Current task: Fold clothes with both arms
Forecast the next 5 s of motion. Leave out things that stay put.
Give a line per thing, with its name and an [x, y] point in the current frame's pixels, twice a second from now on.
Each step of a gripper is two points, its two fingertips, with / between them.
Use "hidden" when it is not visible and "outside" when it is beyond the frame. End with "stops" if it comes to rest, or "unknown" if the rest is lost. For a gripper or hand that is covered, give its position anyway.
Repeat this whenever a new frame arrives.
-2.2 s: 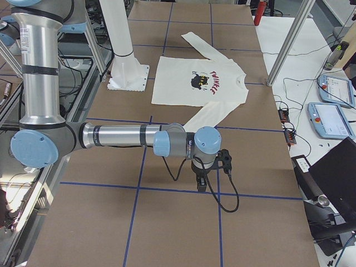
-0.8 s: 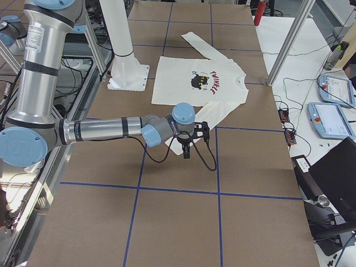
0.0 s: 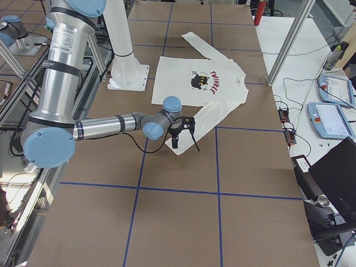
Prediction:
white long-sleeve printed shirt: [201, 85] [201, 85] [201, 85] [201, 85] [201, 85] [201, 85] [201, 84] [202, 83] [203, 81] [203, 79] [202, 77]
robot's right gripper: [176, 134]/[176, 147] [175, 139]/[174, 152] [175, 142]/[173, 155] [175, 143]/[174, 156] [174, 145]/[173, 153] [173, 148]/[173, 149] [177, 139]/[177, 140] [196, 118]/[196, 118] [217, 88]/[217, 89] [231, 59]/[231, 59] [222, 52]/[222, 52]

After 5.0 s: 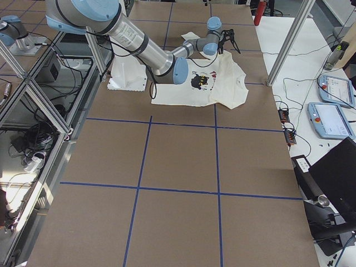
robot's left gripper: [210, 2]/[206, 6] [209, 2]/[206, 6] [210, 2]/[207, 7] [210, 3]/[207, 8] [211, 8]/[209, 12] [202, 16]/[203, 19] [194, 24]/[197, 28] [188, 31]/[191, 36] stops
robot's right gripper: [221, 52]/[222, 52] [217, 49]/[217, 49] [218, 44]/[219, 47] [217, 37]/[218, 48] [217, 46]/[217, 56] [218, 63]/[219, 73] [214, 85]/[216, 96] [210, 95]/[212, 106] stops

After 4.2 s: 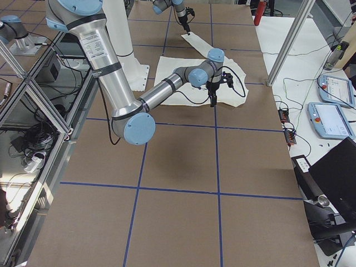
robot's left gripper: [186, 30]/[189, 35] [185, 31]/[189, 36] [186, 32]/[188, 36] [187, 34]/[188, 36] [187, 35]/[187, 35] [189, 36]/[189, 36] [201, 39]/[201, 39] [214, 43]/[214, 43] [228, 53]/[228, 53] [230, 63]/[230, 64] [225, 78]/[225, 79]
robot's right gripper: [209, 95]/[212, 106] [209, 96]/[212, 107] [209, 95]/[212, 107] [210, 95]/[212, 106] [209, 95]/[212, 107] [207, 97]/[209, 109] [202, 105]/[204, 117] [199, 117]/[199, 130] [198, 122]/[198, 135] stops

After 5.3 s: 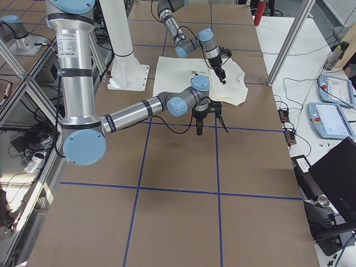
robot's left gripper: [223, 82]/[225, 84] [221, 79]/[225, 82] [213, 67]/[215, 71] [202, 49]/[202, 54] [198, 42]/[197, 47] [197, 41]/[196, 46] [198, 41]/[196, 46] [197, 41]/[196, 46] [197, 42]/[196, 46] [197, 42]/[196, 47] [181, 45]/[183, 49]
robot's right gripper: [199, 121]/[199, 134] [200, 120]/[200, 133] [198, 113]/[197, 126] [189, 101]/[187, 113] [172, 92]/[168, 104] [159, 95]/[156, 105] [155, 98]/[152, 108] [154, 101]/[152, 107] [154, 102]/[153, 104] [155, 100]/[155, 101] [157, 99]/[157, 99]

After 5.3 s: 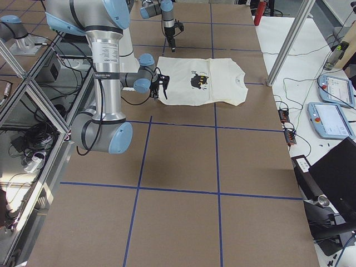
white long-sleeve printed shirt: [202, 81] [202, 81] [202, 81] [202, 81] [202, 81] [201, 81] [201, 80] [198, 79] [196, 78] [194, 78] [193, 78]
robot's left gripper: [171, 48]/[173, 52] [160, 54]/[163, 59] [159, 55]/[162, 61] [160, 56]/[162, 61] [160, 57]/[161, 60] [161, 59]/[161, 59] [161, 57]/[162, 58] [158, 52]/[159, 52] [148, 43]/[149, 44] [151, 43]/[151, 43] [170, 44]/[170, 44]
robot's right gripper: [157, 97]/[157, 98] [158, 94]/[158, 94] [159, 93]/[159, 94] [159, 94]/[159, 94] [159, 94]/[159, 94] [159, 94]/[159, 94] [159, 94]/[159, 94] [154, 90]/[153, 90] [142, 84]/[142, 84] [151, 83]/[151, 83] [176, 82]/[175, 83]

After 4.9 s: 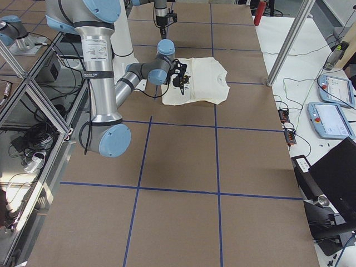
white long-sleeve printed shirt: [192, 78] [196, 78] [200, 78] [203, 77] [205, 78] stops
robot's left gripper: [164, 44]/[164, 44] [184, 43]/[184, 43] [197, 44]/[197, 44] [207, 45]/[207, 45] [212, 48]/[212, 48] [214, 51]/[214, 51] [214, 51]/[214, 52] [213, 50]/[215, 53] [212, 47]/[217, 53] [212, 45]/[216, 50] [211, 43]/[216, 49]
robot's right gripper: [169, 82]/[169, 83] [192, 83]/[192, 83] [207, 86]/[207, 86] [215, 89]/[214, 89] [219, 88]/[219, 89] [222, 91]/[221, 92] [223, 91]/[222, 92] [223, 90]/[221, 94] [221, 84]/[216, 95] [200, 89]/[196, 100] [192, 95]/[188, 105]

